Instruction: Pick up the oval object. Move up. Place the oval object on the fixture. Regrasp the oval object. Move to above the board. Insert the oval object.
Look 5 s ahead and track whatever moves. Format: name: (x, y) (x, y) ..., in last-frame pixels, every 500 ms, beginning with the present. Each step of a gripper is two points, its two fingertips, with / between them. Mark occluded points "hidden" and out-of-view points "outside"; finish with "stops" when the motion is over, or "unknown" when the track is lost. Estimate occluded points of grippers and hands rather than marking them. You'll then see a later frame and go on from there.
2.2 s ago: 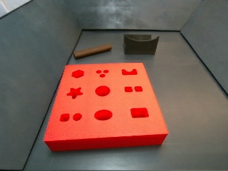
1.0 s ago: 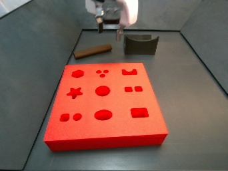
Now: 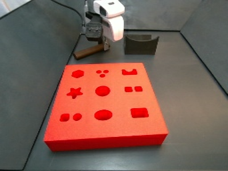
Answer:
brown oval peg: (92, 51) (91, 51) (90, 51) (90, 48) (88, 37) (87, 24) (84, 8) (95, 2) (112, 0) (128, 0) (136, 0)
gripper: (108, 50)/(101, 46) (106, 49)/(101, 45) (104, 49)/(99, 46) (105, 47)/(99, 43) (104, 37)/(99, 34) (104, 24)/(98, 21) (103, 6)/(97, 4) outside outside outside (140, 2)/(130, 3)

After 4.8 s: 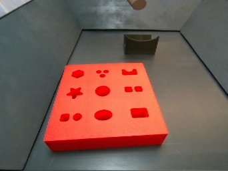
brown oval peg: (133, 0) (141, 0) (145, 2) (143, 12) (143, 22) (142, 33) (142, 37) stops
gripper: (140, 0)/(128, 2) (142, 2)/(132, 2) (148, 3)/(137, 3) (145, 21)/(135, 21) (144, 38)/(135, 38) (148, 43)/(132, 43) (153, 32)/(132, 32) (155, 18)/(133, 17) (142, 18)/(120, 18) (130, 19)/(108, 18) (123, 32)/(102, 28)

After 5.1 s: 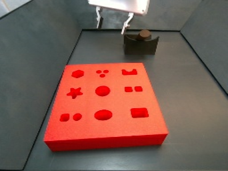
brown oval peg: (142, 37) (142, 37) (142, 37) (142, 37) (142, 37) (142, 37) (142, 37) (142, 37) (142, 37) (142, 32) (143, 25)
gripper: (123, 34)/(102, 30) (121, 40)/(103, 31) (119, 42)/(107, 27) (117, 42)/(111, 22) (113, 41)/(114, 18) (111, 41)/(114, 18) (111, 41)/(113, 18) (123, 41)/(123, 18) (132, 41)/(133, 18) (139, 41)/(140, 18) (144, 34)/(144, 23)

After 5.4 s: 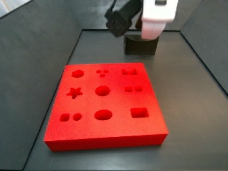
brown oval peg: (144, 20) hidden hidden hidden (102, 0) (101, 0) (105, 0) (110, 1) (110, 2) (110, 7) (109, 15)
gripper: (146, 21)/(146, 9) outside outside outside outside outside outside outside outside outside outside

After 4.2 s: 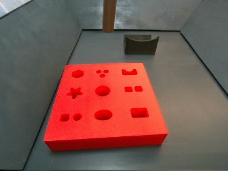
brown oval peg: (110, 2) (109, 10) (109, 21) (111, 37) (111, 37) (112, 38) (109, 55) (102, 80) (107, 88) (103, 89) (101, 91)
gripper: outside outside (120, 7)/(106, 1) (118, 38)/(109, 29) (116, 20)/(110, 11) (116, 22)/(116, 12) (114, 52)/(111, 39) (100, 70)/(99, 55) (111, 77)/(109, 63) (104, 77)/(103, 63) (97, 79)/(97, 65)

